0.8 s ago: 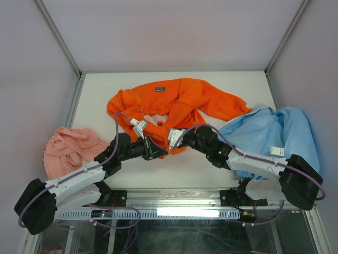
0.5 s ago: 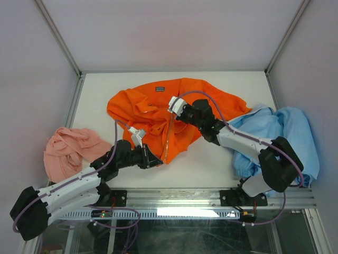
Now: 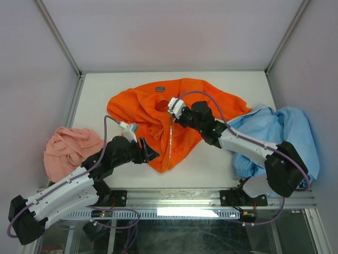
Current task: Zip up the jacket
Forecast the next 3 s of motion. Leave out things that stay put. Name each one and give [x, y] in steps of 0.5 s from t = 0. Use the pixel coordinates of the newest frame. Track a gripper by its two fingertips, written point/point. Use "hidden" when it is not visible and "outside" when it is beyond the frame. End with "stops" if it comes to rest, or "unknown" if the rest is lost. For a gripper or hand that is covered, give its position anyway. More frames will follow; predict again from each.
robot's left gripper: [151, 154]/[158, 153] [161, 135]/[169, 135] [163, 142]/[163, 142] [152, 144]/[152, 143] [144, 138]/[154, 137] [118, 115]/[137, 113] [91, 120]/[110, 117]
robot's right gripper: [172, 114]/[172, 114] [167, 124]/[167, 124] [177, 101]/[177, 101] [192, 82]/[192, 82] [211, 84]/[220, 82] [235, 95]/[256, 97] [246, 114]/[267, 119]

